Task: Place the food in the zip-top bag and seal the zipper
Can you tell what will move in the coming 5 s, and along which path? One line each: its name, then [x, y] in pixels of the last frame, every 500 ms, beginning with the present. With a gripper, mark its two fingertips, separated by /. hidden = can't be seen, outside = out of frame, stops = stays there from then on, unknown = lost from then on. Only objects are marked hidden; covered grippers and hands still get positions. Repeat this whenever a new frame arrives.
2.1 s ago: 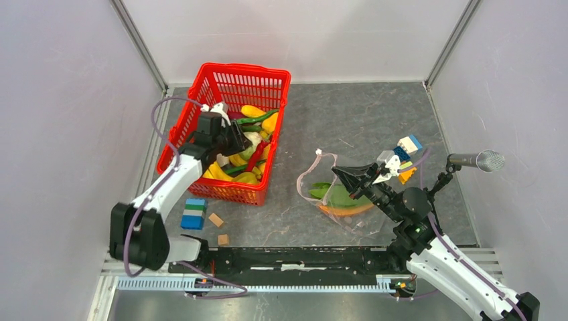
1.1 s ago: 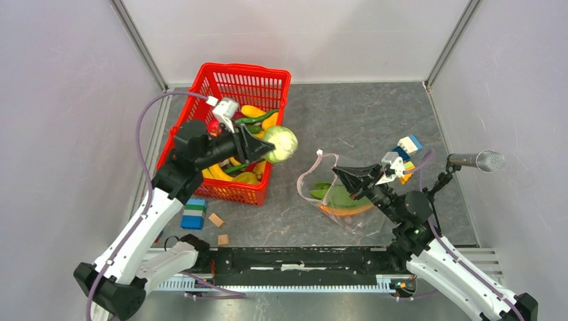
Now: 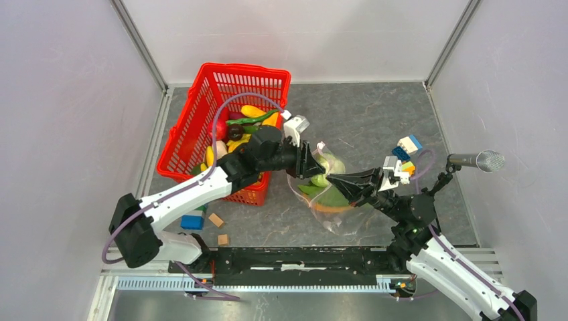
clear zip-top bag: [328, 190] [337, 196] [345, 190] [335, 188] [320, 170] [337, 182] [340, 180] [337, 191] [322, 207] stops
pale green cabbage: [328, 170] [333, 176] [348, 174] [338, 176] [320, 161] [342, 178] [331, 172] [323, 178] [312, 191] stops
long green leafy vegetable: [327, 195] [338, 199] [344, 193] [333, 198] [313, 185] [342, 200] [344, 190] [344, 198] [335, 204] stops
orange fruit slice: [330, 207] [336, 214] [338, 206] [323, 211] [297, 190] [330, 216] [342, 208] [337, 203] [342, 197] stops
robot's left gripper: [318, 167]/[324, 170] [327, 169]/[341, 180] [305, 150]/[321, 165] [312, 172]/[315, 174] [316, 152]/[316, 152] [316, 156]/[316, 156] [301, 150]/[323, 162] [235, 127]/[262, 130] [210, 151]/[233, 142] [207, 146]/[230, 137] [208, 147]/[231, 138]
robot's right gripper: [327, 175]/[327, 175] [344, 166]/[344, 166] [370, 153]/[370, 153] [353, 157]/[353, 157] [345, 154]/[345, 154] [347, 146]/[347, 146] [358, 150]/[358, 150] [345, 154]/[345, 154] [343, 155]/[343, 155] [304, 216]/[311, 194] [285, 245]/[289, 218]

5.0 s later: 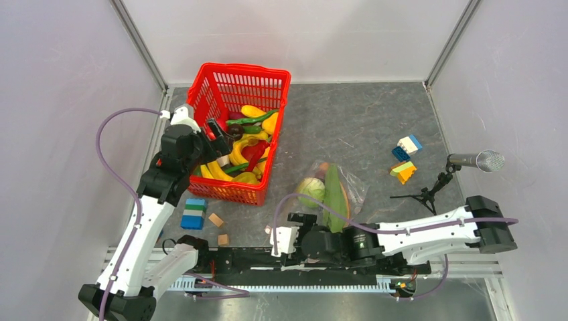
clear zip-top bag: [321, 208] [321, 207] [322, 202] [323, 194] [333, 188] [346, 184] [332, 192] [330, 192] [330, 192] [336, 189] [343, 183]
pale green cabbage: [311, 192] [311, 192] [310, 189] [314, 183] [327, 177] [343, 171] [314, 189] [310, 189] [310, 189] [322, 183] [341, 176]
large yellow banana bunch: [216, 169] [216, 169] [216, 169] [216, 168] [216, 168] [216, 168] [216, 168] [220, 167] [224, 163] [228, 157] [234, 154]
long green leafy vegetable: [335, 204] [335, 203] [334, 199] [332, 195] [342, 192] [358, 186] [342, 199] [339, 197] [339, 197] hidden hidden
orange fruit slice: [343, 197] [343, 197] [339, 192] [335, 201] [344, 208] [357, 199] [350, 215] [348, 214] [348, 214] hidden hidden
robot's left gripper: [208, 147]/[231, 138] [207, 147]/[230, 138] [207, 147]/[230, 138] [211, 138]/[235, 132] [223, 137]/[247, 132] [218, 152]/[242, 147] [202, 154]/[224, 142] [209, 150]/[212, 148] [205, 140]/[208, 138] [202, 126]/[205, 124] [216, 123]/[219, 122]
robot's right gripper: [286, 244]/[291, 217] [293, 236]/[299, 214] [299, 216]/[299, 216] [327, 167]/[327, 167] [348, 155]/[348, 155] [357, 154]/[357, 154] [342, 161]/[342, 161] [339, 163]/[339, 163] [339, 163]/[339, 163] [348, 158]/[348, 158] [339, 155]/[339, 155]

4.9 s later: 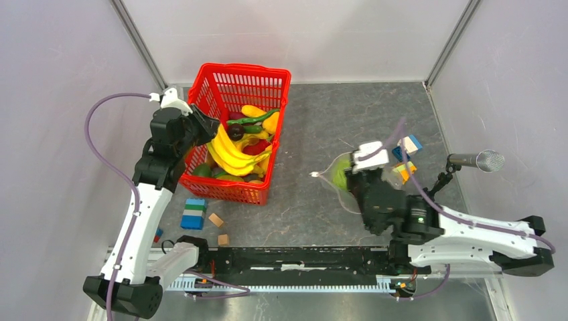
clear zip-top bag: [346, 183] [315, 184] [318, 188] [321, 188] [324, 187] [323, 187] [319, 186] [320, 186] [321, 187] [330, 186] [329, 187]
pale green cabbage: [343, 174] [323, 190] [321, 182] hidden hidden hidden hidden hidden hidden hidden hidden
large yellow banana bunch: [234, 153] [233, 155] [255, 160] [277, 166] [298, 172] [310, 175] [311, 170] [307, 165] [305, 163] [309, 168] [319, 175]
long green leafy vegetable: hidden [318, 204] [323, 203] [324, 203] [326, 203] [324, 204] [316, 206] [313, 204] [315, 204] [329, 203] [329, 206]
robot's left gripper: [214, 123]/[218, 121] [216, 122]/[220, 121] [239, 120]/[243, 120] [281, 126]/[285, 128] [297, 127]/[300, 130] [313, 142]/[316, 146] [305, 131]/[309, 135] [307, 135]/[311, 138] [316, 144]/[320, 147] [308, 139]/[312, 142] [317, 145]/[331, 156]
robot's right gripper: [351, 151]/[351, 151] [315, 157]/[315, 157] [310, 161]/[310, 161] [317, 160]/[317, 160] [319, 158]/[319, 158] [320, 161]/[320, 161] [316, 167]/[316, 167] [315, 168]/[315, 168] [313, 164]/[313, 164] [320, 158]/[320, 158] [321, 159]/[321, 159]

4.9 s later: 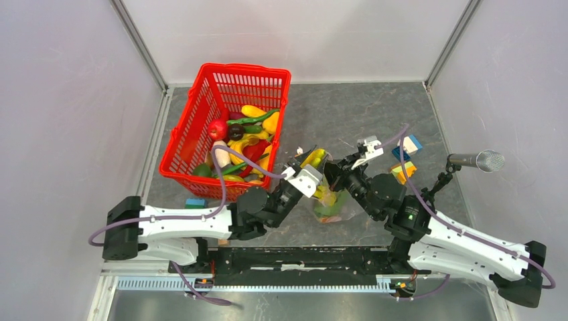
clear zip-top bag: [329, 187] [324, 188] [326, 185] [337, 181] [329, 174] [322, 167] [338, 167] [321, 172] [329, 169] [323, 185] [328, 185]
pale green cabbage: hidden hidden hidden hidden hidden [317, 155] hidden [325, 166] hidden [307, 181] hidden
large yellow banana bunch: [319, 175] [311, 181] [315, 178] [329, 174] [326, 168] [323, 163] [331, 168] [319, 173] [326, 172] [323, 193] [329, 189]
long green leafy vegetable: [329, 206] [325, 206] [327, 203] [334, 199] [323, 191] [312, 182] [341, 189] [316, 195] [326, 193] [327, 196] hidden
orange fruit slice: [328, 217] [326, 216] hidden hidden hidden [296, 184] hidden [302, 195] hidden [327, 217] hidden
robot's left gripper: [319, 146]/[329, 154] [294, 135]/[317, 161] [277, 164]/[295, 181] [297, 177]/[313, 185] [311, 185]/[311, 185] [308, 132]/[308, 132] [317, 147]/[317, 147] [304, 151]/[304, 151] [311, 150]/[311, 150] [290, 144]/[310, 154] [327, 168]/[338, 193]
robot's right gripper: [321, 159]/[321, 159] [321, 164]/[321, 164] [331, 160]/[331, 160] [346, 158]/[346, 158] [348, 158]/[348, 158] [351, 153]/[351, 153] [342, 150]/[342, 150] [334, 154]/[334, 154] [333, 146]/[333, 146] [333, 158]/[333, 158] [330, 155]/[330, 155]

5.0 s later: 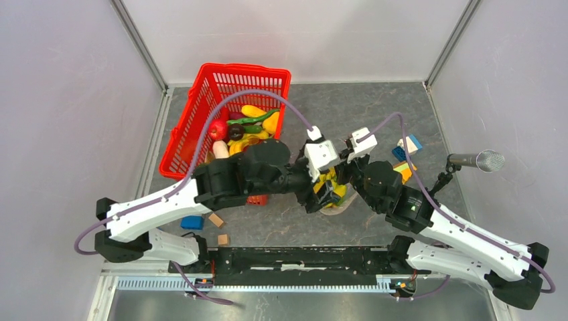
clear zip-top bag: [328, 184] [342, 181] [336, 183] [338, 182] [339, 182] [341, 181] [332, 181] stops
pale green cabbage: hidden hidden [316, 168] [323, 165] [327, 163] [331, 166] [326, 165] stops
large yellow banana bunch: [330, 188] [345, 188] [337, 188] [342, 189] [344, 189] [337, 188] [326, 187] stops
orange fruit slice: hidden [358, 205] [332, 208] hidden hidden hidden hidden hidden hidden hidden hidden
robot's left gripper: [329, 171]/[340, 196] [329, 165]/[343, 186] [335, 175]/[344, 188] [339, 181]/[343, 186] [342, 179]/[348, 186] [313, 158]/[332, 183] [239, 122]/[265, 127] [245, 149]/[265, 149] [249, 146]/[268, 146] [254, 154]/[270, 154] [258, 152]/[264, 153]
robot's right gripper: [332, 154]/[332, 154] [343, 150]/[343, 150] [340, 152]/[340, 152] [342, 156]/[342, 156] [347, 156]/[347, 156] [348, 155]/[348, 155] [340, 155]/[340, 155] stops

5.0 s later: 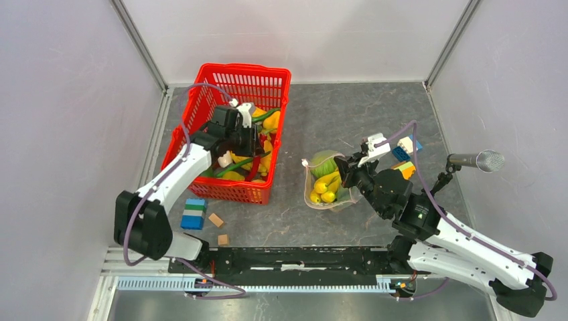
large yellow banana bunch: [325, 188] [325, 188] [326, 189] [325, 189] [324, 189] [325, 191] [325, 193] [327, 194] [330, 195] [333, 193] [338, 191]
red chili pepper: [257, 156] [246, 139] [239, 127] [253, 135] [289, 157] [312, 168] [318, 177] hidden [332, 187] [341, 192] [346, 192]
robot's left gripper: [257, 151]/[263, 152] [244, 135]/[250, 136] [237, 124]/[242, 126] [245, 127]/[248, 133] [286, 158]/[286, 165] [318, 161]/[320, 167] [329, 172]/[331, 179] [324, 167]/[331, 184] [331, 164]/[337, 186] [342, 186]/[347, 211] [354, 191]/[365, 214]

